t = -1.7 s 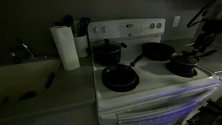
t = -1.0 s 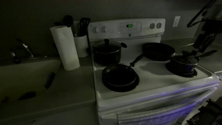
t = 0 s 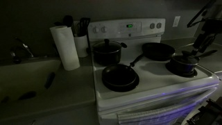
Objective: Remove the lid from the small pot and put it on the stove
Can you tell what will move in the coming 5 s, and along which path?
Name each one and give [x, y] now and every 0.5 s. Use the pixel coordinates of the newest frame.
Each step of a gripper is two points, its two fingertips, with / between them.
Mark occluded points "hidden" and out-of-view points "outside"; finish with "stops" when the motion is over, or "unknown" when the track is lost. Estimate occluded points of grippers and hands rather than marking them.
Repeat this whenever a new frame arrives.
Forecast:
gripper: [200, 52]/[194, 54] [198, 42]/[191, 44] [199, 43]/[191, 45] [199, 43]/[191, 45] [198, 44]/[192, 46] [194, 49]/[187, 51] [191, 51]/[185, 52] [190, 54]/[184, 56] [189, 56]/[184, 57] [186, 55]/[183, 56] [186, 55]/[183, 56]

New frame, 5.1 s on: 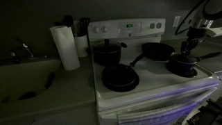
small glass lid with black knob: [184, 57] [183, 56] [181, 53] [172, 53] [161, 54] [157, 60] [154, 67] [152, 71] [154, 73] [156, 74] [158, 74]
gripper: [186, 55]/[183, 56] [185, 53]/[182, 54] [184, 51]/[180, 52] [173, 49]/[171, 50] [163, 49]/[159, 51] [157, 57]/[153, 58] [155, 63]/[150, 63] [155, 68]/[150, 69] [156, 70]/[151, 70] [160, 72]/[155, 72] [160, 72]/[153, 72]

